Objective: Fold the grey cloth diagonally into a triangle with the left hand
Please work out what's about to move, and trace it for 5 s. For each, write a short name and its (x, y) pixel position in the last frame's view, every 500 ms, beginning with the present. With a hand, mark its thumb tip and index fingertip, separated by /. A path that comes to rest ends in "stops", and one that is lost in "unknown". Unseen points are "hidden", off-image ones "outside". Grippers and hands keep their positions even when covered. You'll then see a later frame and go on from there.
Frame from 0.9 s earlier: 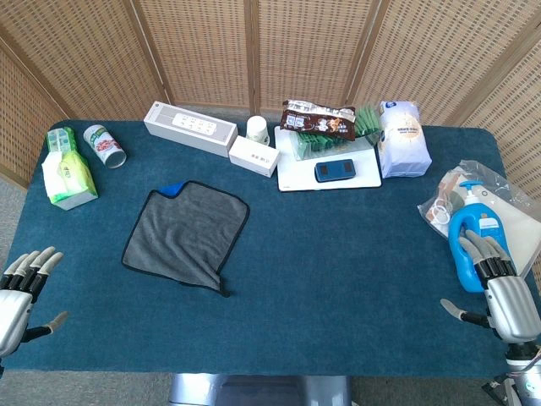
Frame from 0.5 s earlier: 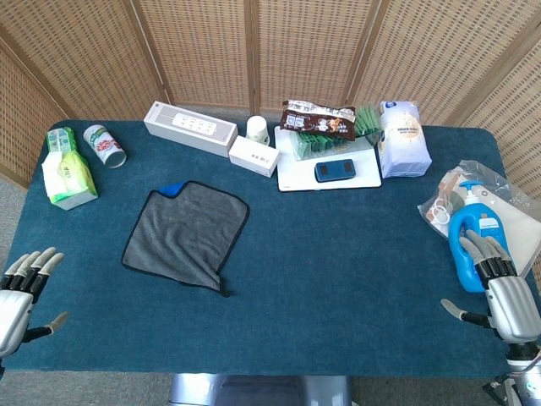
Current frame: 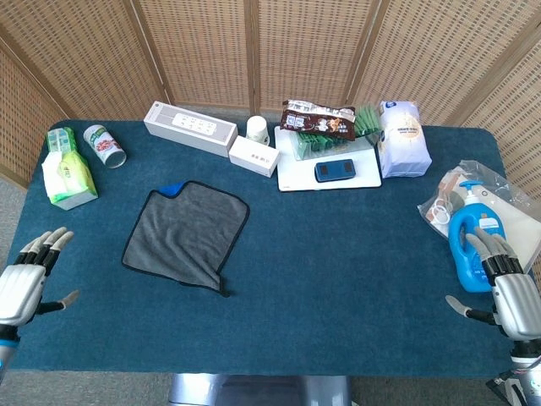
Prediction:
left hand: (78, 292)/(73, 233) (107, 248)/(105, 195) (134, 215)/(134, 167) (156, 204)/(157, 162) (170, 206)/(172, 167) (173, 205)/(175, 170) (175, 204)/(177, 174) (173, 202)/(175, 176) (177, 200)/(180, 175) (180, 207)/(186, 183) (173, 221)/(181, 198)
right hand: (446, 297)/(467, 235) (450, 291)/(472, 229) (455, 285)/(479, 225) (462, 283)/(488, 223) (467, 282)/(495, 222) (467, 282)/(494, 223) (467, 283)/(494, 223) (466, 284)/(493, 223) (463, 285)/(490, 224) (459, 287)/(485, 226) (457, 287)/(483, 227)

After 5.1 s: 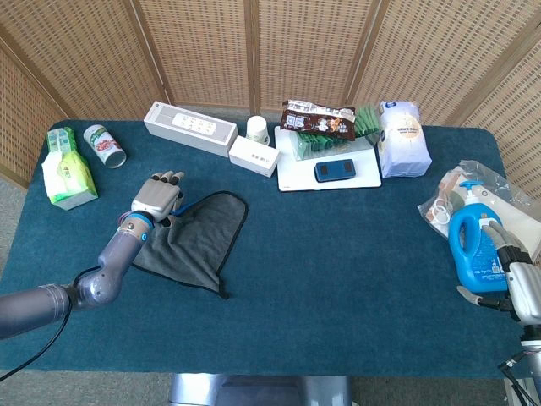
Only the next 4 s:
grey and blue cloth: (189, 239) (191, 243) (192, 246) (192, 250) (192, 253) (194, 255) (196, 261) stops
left hand: (171, 223)/(180, 201) (181, 240)/(191, 218) (181, 252)/(193, 232) (185, 268)/(199, 248) (190, 284)/(207, 264) (195, 293)/(212, 274) (195, 298)/(235, 252) (179, 271)/(211, 219) (128, 278)/(141, 218)

